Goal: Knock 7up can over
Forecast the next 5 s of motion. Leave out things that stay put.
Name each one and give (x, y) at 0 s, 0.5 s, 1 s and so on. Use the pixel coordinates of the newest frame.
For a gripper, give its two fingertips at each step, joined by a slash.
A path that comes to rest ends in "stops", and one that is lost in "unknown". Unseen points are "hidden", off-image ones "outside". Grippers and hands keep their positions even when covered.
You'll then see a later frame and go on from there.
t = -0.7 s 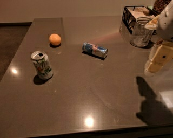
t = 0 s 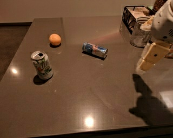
robot gripper: (139, 72)/(141, 28) (122, 73)/(126, 34) (107, 78)/(111, 41) (101, 80)/(107, 41) (92, 80)/(99, 41) (80, 80)/(89, 42) (65, 81)/(77, 44) (50, 82)/(63, 47) (39, 79)/(54, 50) (33, 73)/(45, 53) (32, 69)/(42, 55)

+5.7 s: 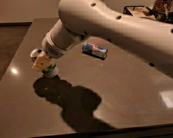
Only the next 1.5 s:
white and green 7up can: (45, 63) (53, 66) (62, 69) (67, 72)
robot gripper: (34, 68)/(43, 55) (44, 72)/(51, 59) (54, 76)/(58, 63) (61, 79)/(64, 66)

